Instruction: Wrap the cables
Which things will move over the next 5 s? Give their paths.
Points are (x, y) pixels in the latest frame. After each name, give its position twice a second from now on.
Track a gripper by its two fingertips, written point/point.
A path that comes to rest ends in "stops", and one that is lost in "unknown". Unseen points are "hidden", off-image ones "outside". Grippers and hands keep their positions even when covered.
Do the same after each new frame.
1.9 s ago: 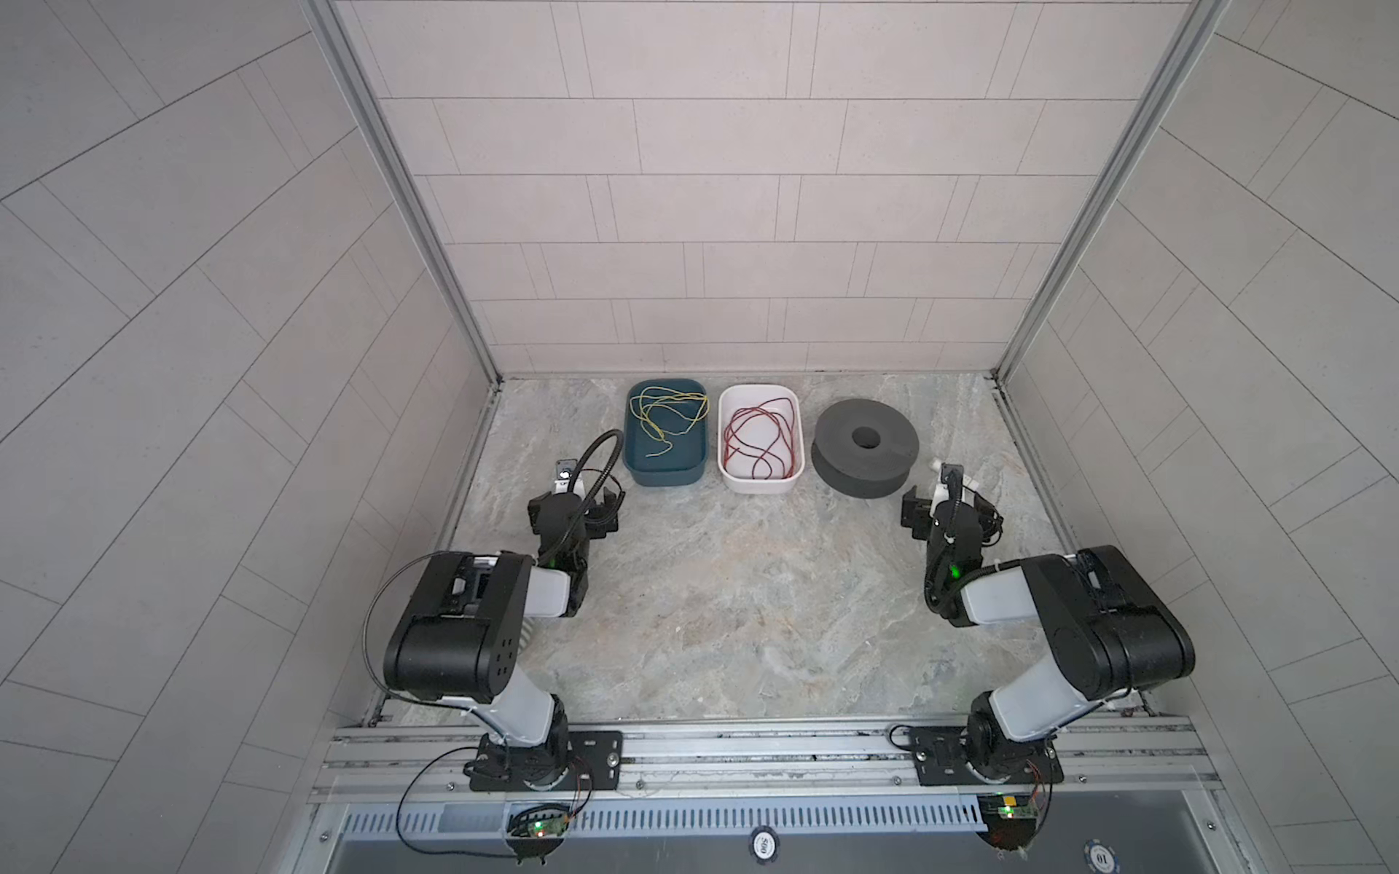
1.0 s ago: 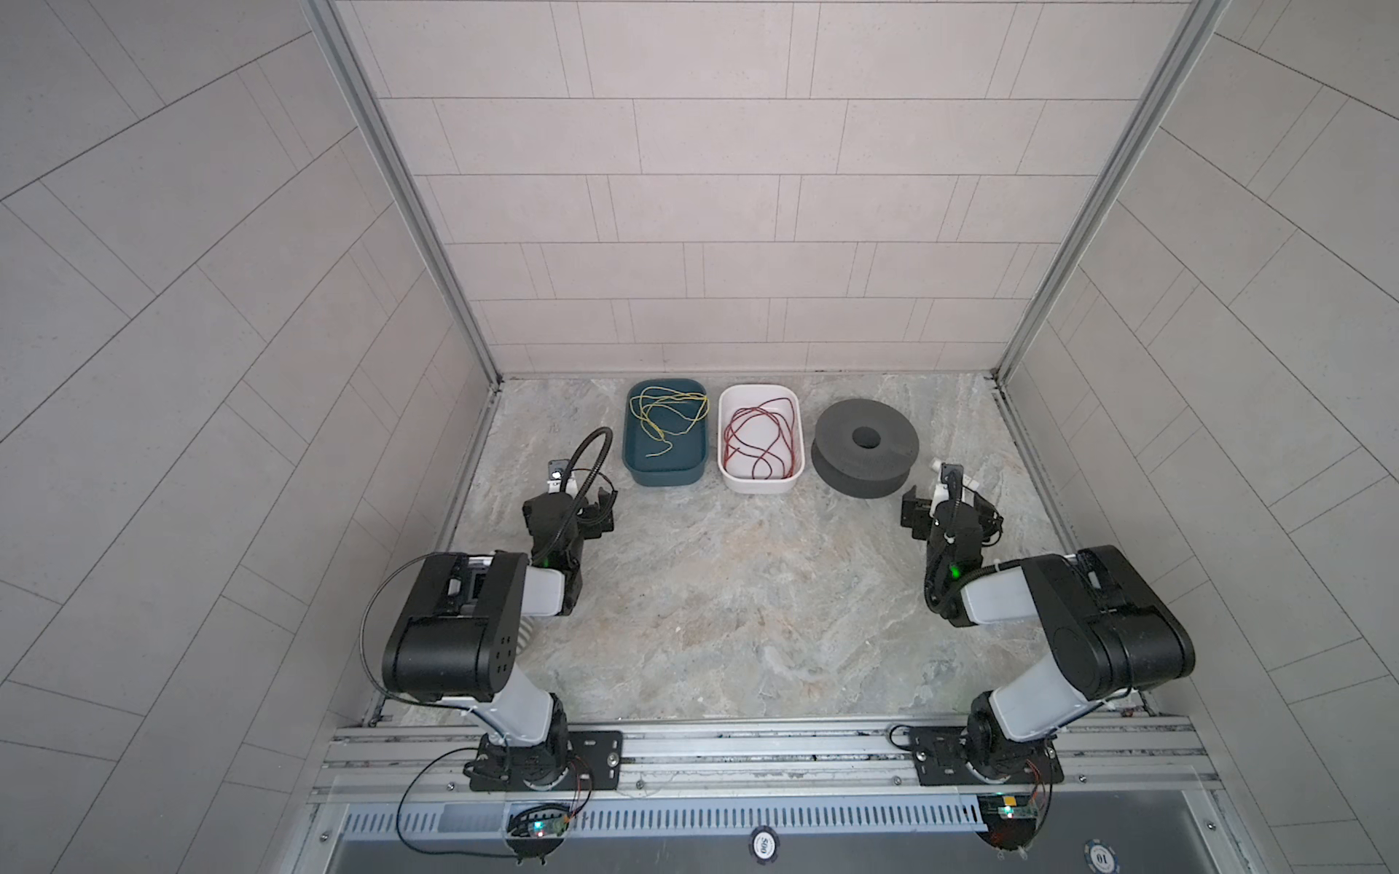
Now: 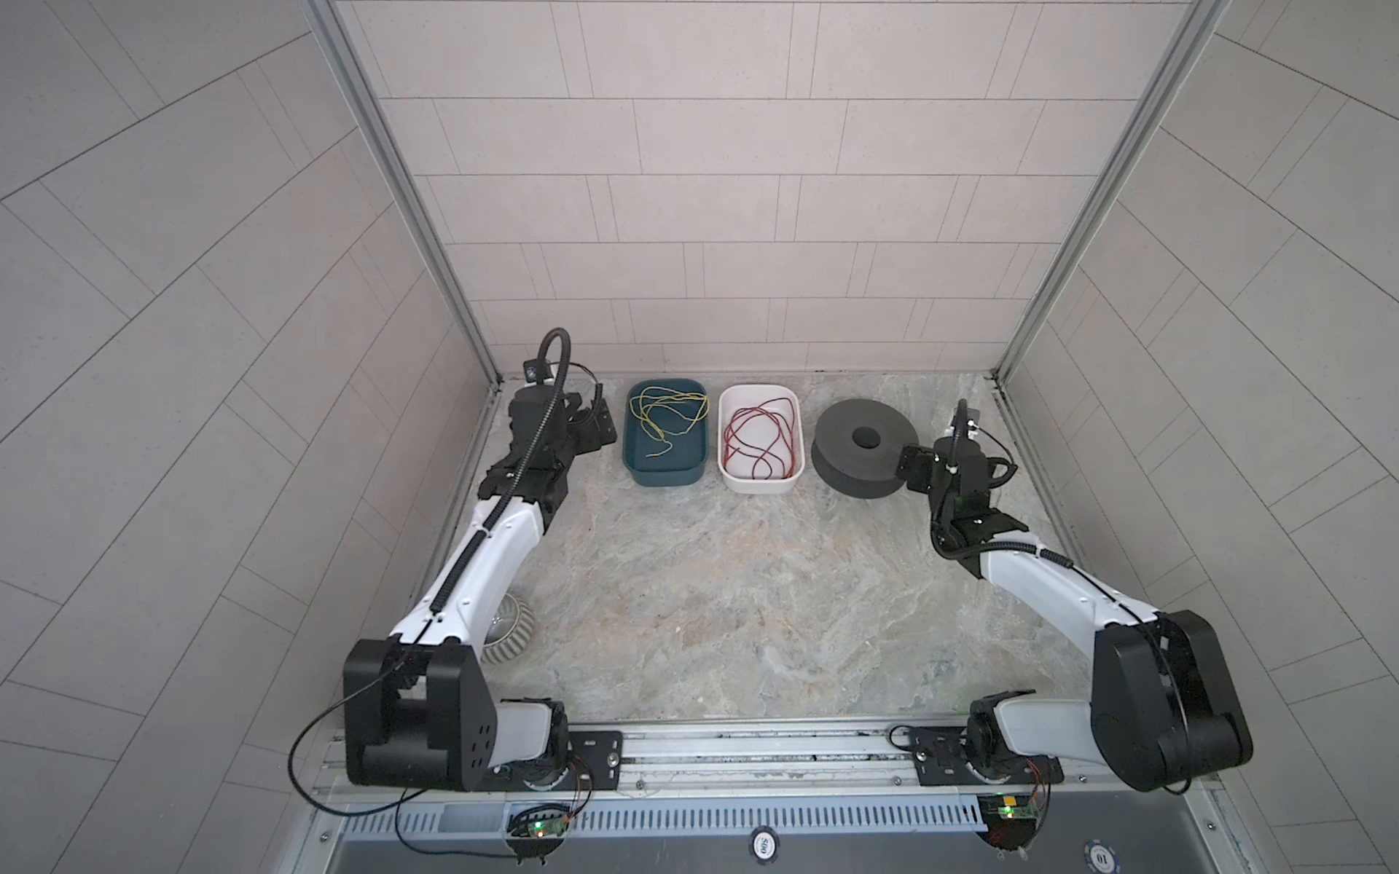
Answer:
left gripper: (531, 393)/(601, 387) (616, 420)/(650, 434) (651, 430)/(672, 454) (652, 430)/(674, 454) (654, 430)/(675, 454) stops
right gripper: (905, 448)/(968, 450) (903, 456)/(928, 470) (899, 446)/(909, 471) (894, 435)/(905, 461) (890, 437)/(898, 449) (893, 430)/(899, 437) (888, 424)/(893, 430) (877, 441)/(883, 444) (857, 446)/(866, 447) (847, 444)/(865, 444) (843, 433)/(873, 435)

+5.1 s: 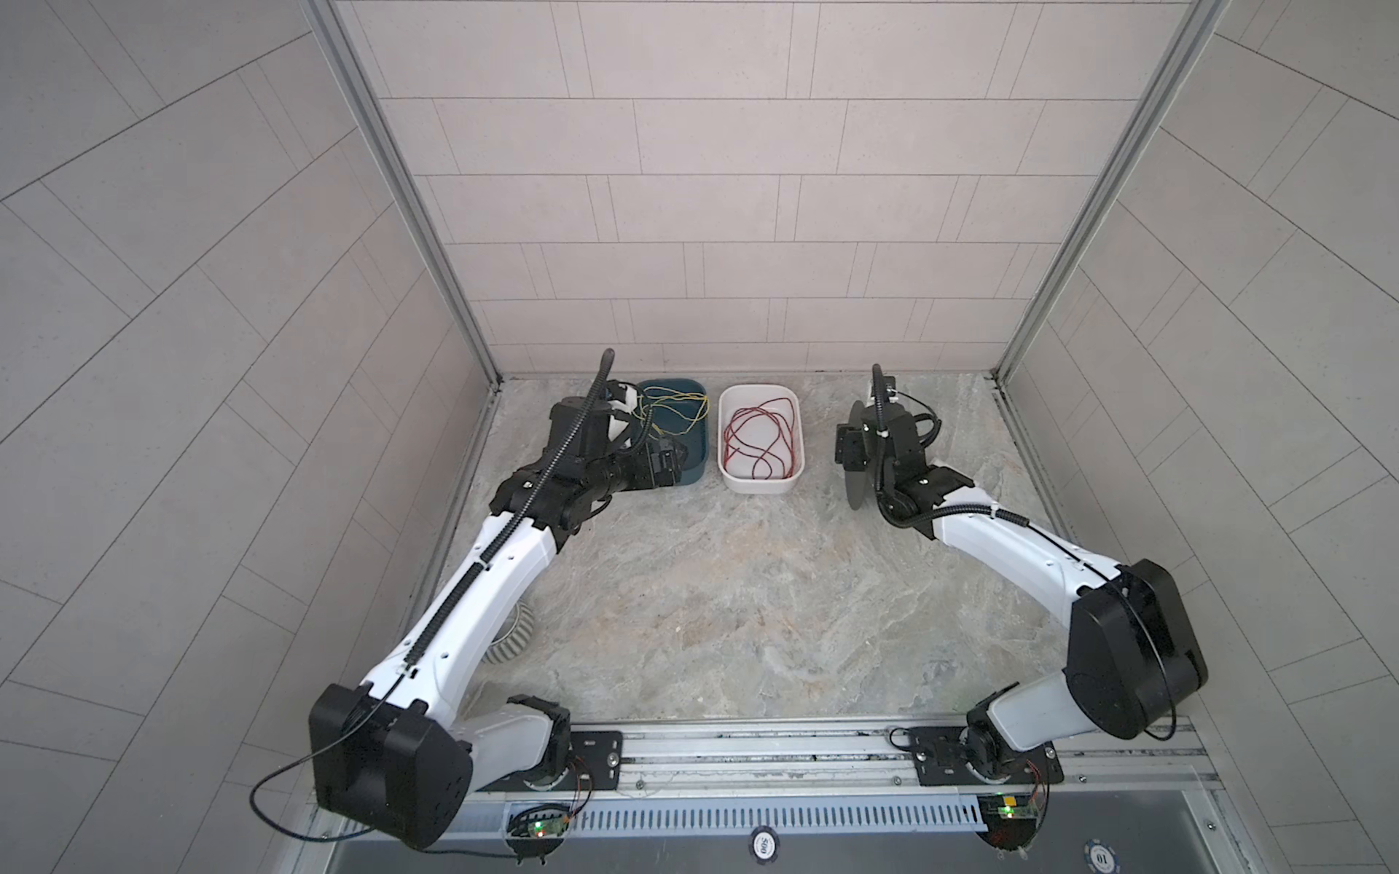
left gripper: (665, 435)/(684, 461) (691, 444)/(713, 465) (756, 426)/(780, 444) (757, 436)/(782, 453) (758, 446)/(784, 463) (767, 454)/(778, 461) (772, 448)/(776, 452) (769, 439)/(783, 450) (766, 447)/(788, 464) (769, 454)/(783, 465) (771, 454)/(777, 460)
right gripper: (842, 430)/(874, 433) (857, 428)/(892, 433) (883, 465)/(918, 468) (880, 478)/(916, 480) (877, 491)/(914, 491) (877, 496)/(914, 496) stops

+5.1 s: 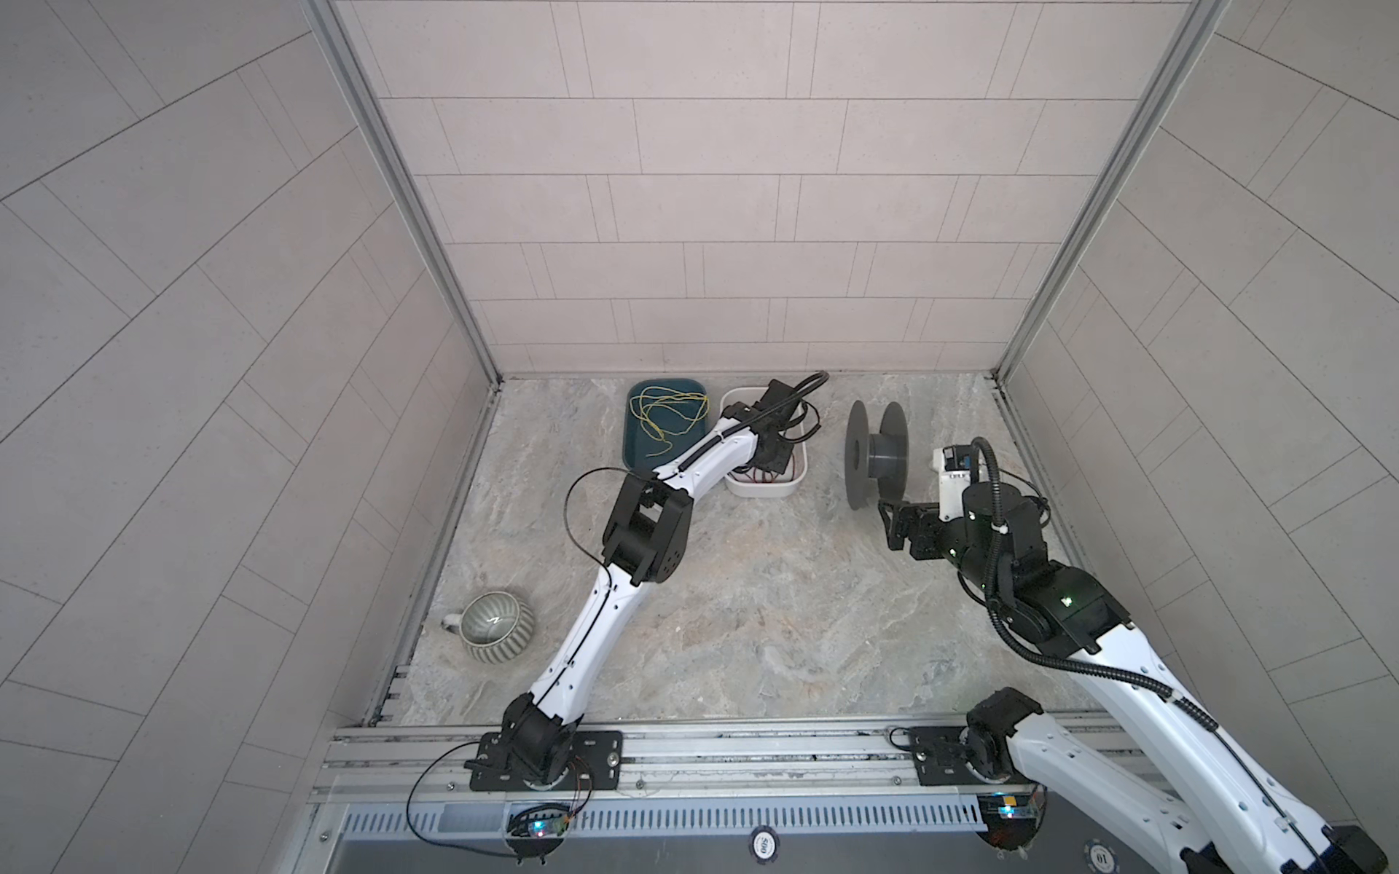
left gripper: (772, 454)/(776, 459) (772, 428)/(776, 433) (772, 417)/(776, 422) (777, 386)/(782, 391) (761, 336)/(765, 341) (721, 393)/(726, 398) (719, 426)/(724, 430) (730, 415)/(732, 420) (748, 415)/(748, 422) (715, 412)/(721, 421) (661, 402)/(691, 425)
right gripper: (879, 505)/(916, 503) (879, 505)/(916, 503) (877, 505)/(916, 503) (877, 510)/(914, 506) (866, 524)/(905, 514) (837, 533)/(883, 513) (767, 531)/(796, 496) (721, 489)/(743, 468) (719, 468)/(724, 463) (750, 429)/(755, 425) (749, 401)/(755, 396)

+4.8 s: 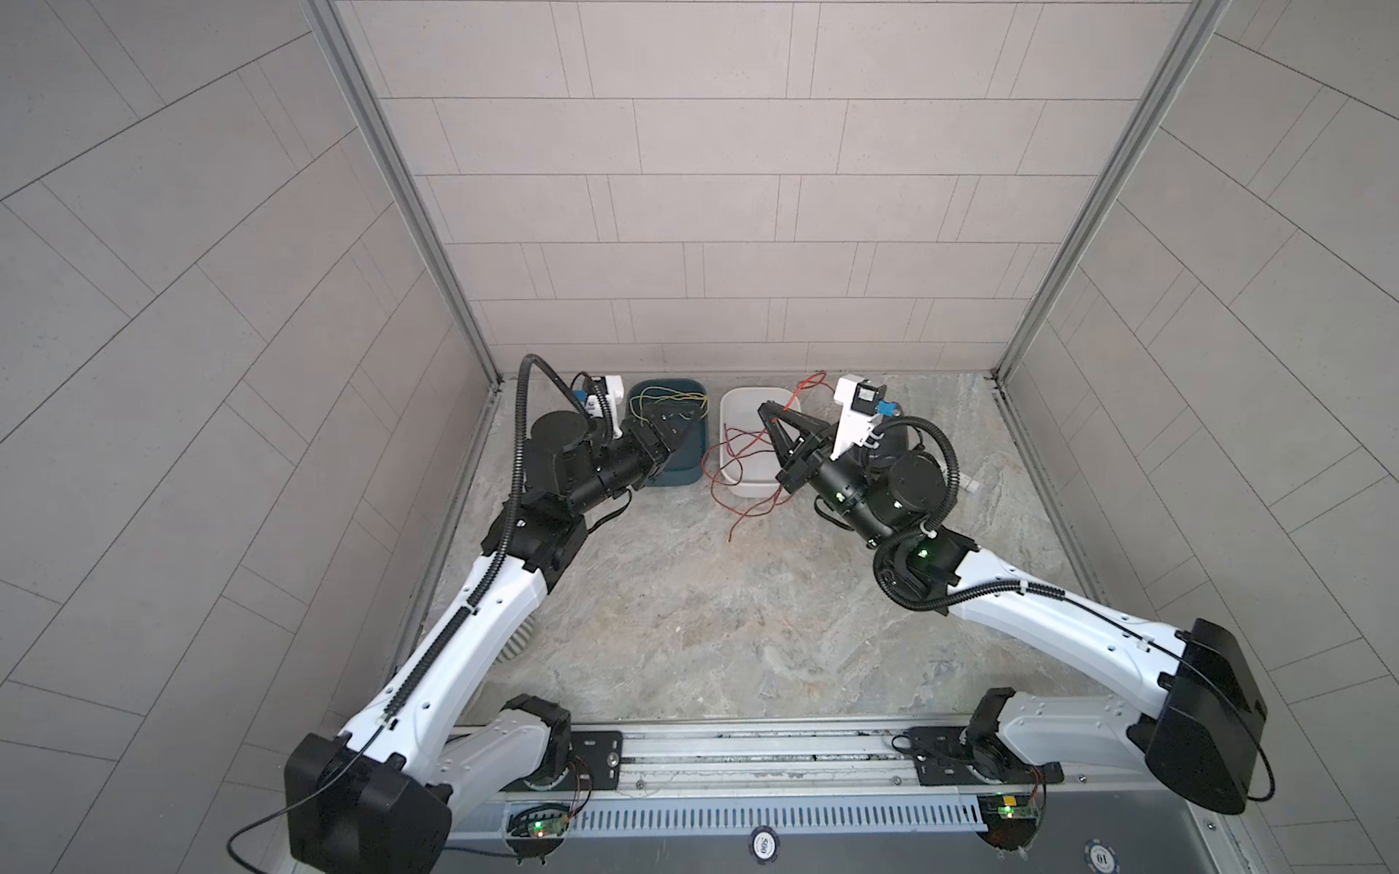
red cable: (754, 446) (750, 439) (748, 437) (734, 447) (717, 465) (714, 476) (714, 481) (713, 484) (713, 485) (718, 473) (758, 498)
left gripper: (684, 409)/(695, 422) (627, 393)/(684, 430) (651, 389)/(695, 428) (662, 392)/(680, 411) (652, 382)/(656, 389) (637, 404)/(640, 408) (633, 420)/(635, 424) (632, 429)/(634, 433) (632, 433)/(634, 437) (627, 434)/(629, 439) (620, 426)/(622, 430)
right gripper: (759, 409)/(765, 404) (734, 389)/(741, 385) (717, 374)/(726, 369) (691, 422)/(715, 402) (731, 475)/(767, 441) (765, 499)/(790, 481) (763, 497)/(782, 488) (750, 490)/(768, 483) (750, 487)/(758, 482) (747, 459)/(751, 455) (808, 482)/(813, 478)

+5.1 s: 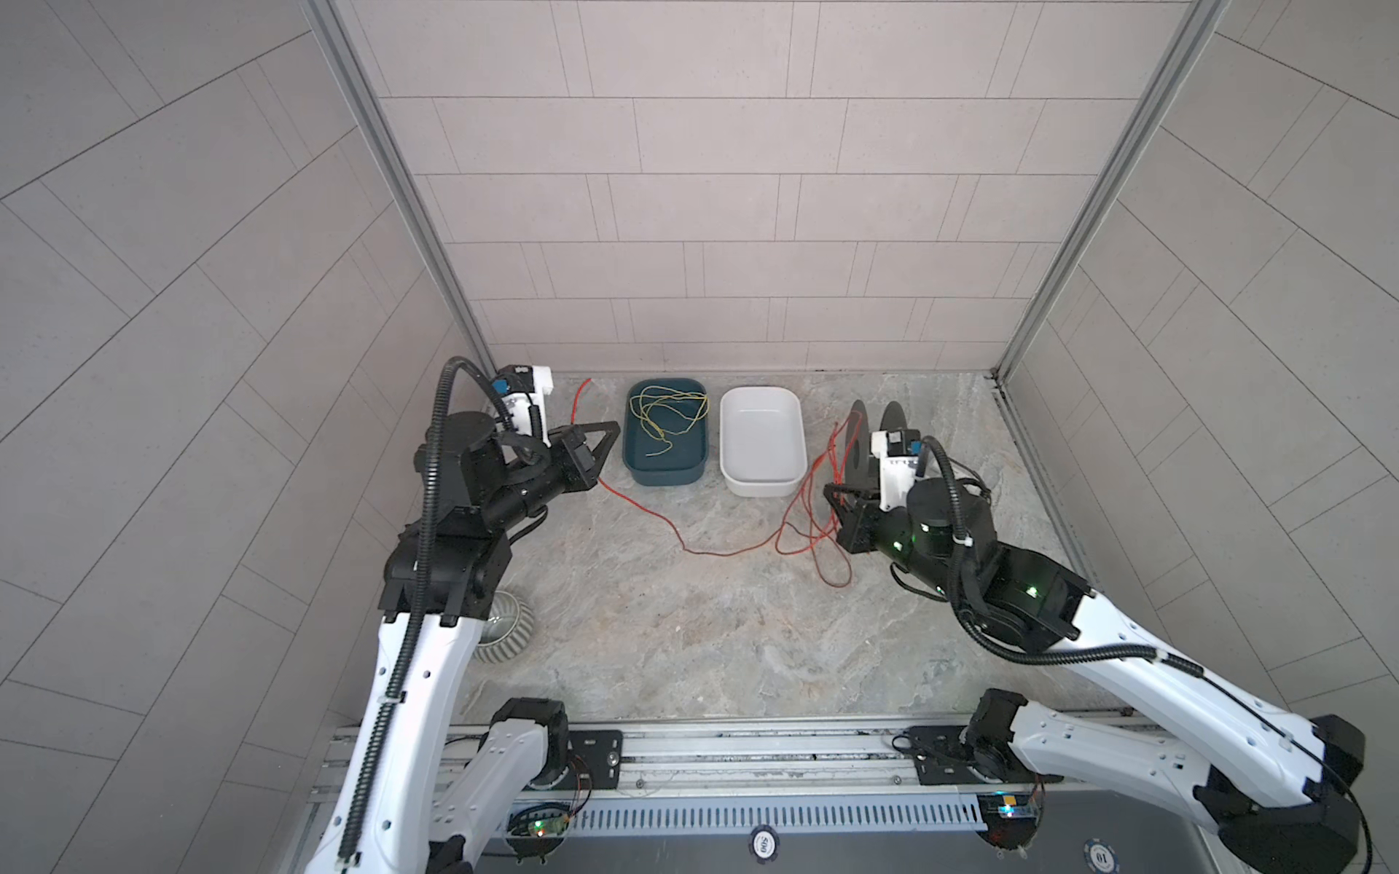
red cable: (767, 505) (778, 551) (763, 553) stops
left gripper: (619, 424)/(621, 428) (605, 424)/(608, 428) (595, 426)/(599, 430) (595, 426)/(599, 430) (595, 435)/(599, 439) (595, 433)/(599, 437) (595, 433)/(600, 438) (596, 434)/(601, 439) (595, 435)/(600, 439) (592, 435)/(596, 439) (575, 438)/(580, 442)
right gripper: (824, 489)/(828, 485) (853, 562)/(861, 555) (839, 597)/(874, 581) (844, 616)/(881, 601) (844, 570)/(872, 559) (835, 570)/(861, 559) (835, 567)/(855, 558) (835, 564)/(850, 556) (834, 559)/(844, 553) (832, 553)/(839, 548) (842, 530)/(848, 526)

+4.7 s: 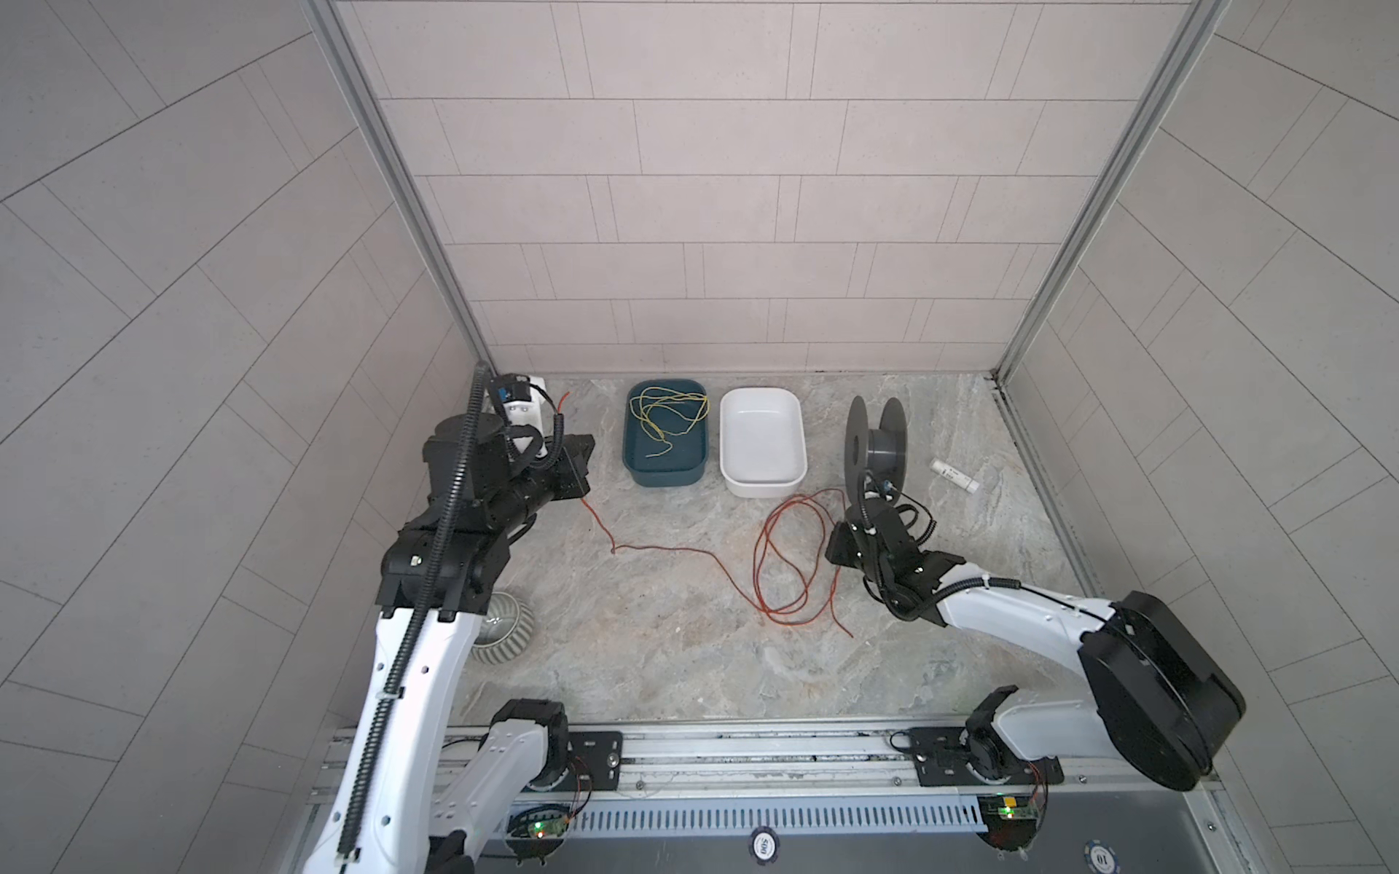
dark grey spool: (874, 450) (874, 444) (874, 438) (872, 433) (872, 427) (872, 421) (870, 416) (869, 409) (868, 401) (867, 393) (866, 386)
red cable: (761, 551) (767, 546) (775, 542) (806, 547) (839, 559) (851, 557) (848, 566) stops
left gripper: (590, 435)/(595, 439) (566, 439)/(570, 444) (544, 444)/(548, 448) (541, 444)/(545, 448) (538, 436)/(543, 440) (511, 410)/(516, 414) (505, 395)/(510, 399) (536, 422)/(540, 426) (565, 445)/(569, 449) (577, 447)/(582, 452) (584, 445)/(589, 450)
right gripper: (831, 551)/(837, 546) (849, 515)/(856, 512) (872, 484)/(878, 481) (922, 483)/(929, 481) (977, 502)/(984, 499) (1003, 510)/(1014, 507) (980, 509)/(1010, 501) (943, 497)/(982, 487) (912, 458)/(953, 450) (892, 386)/(925, 385) (877, 367)/(904, 368)

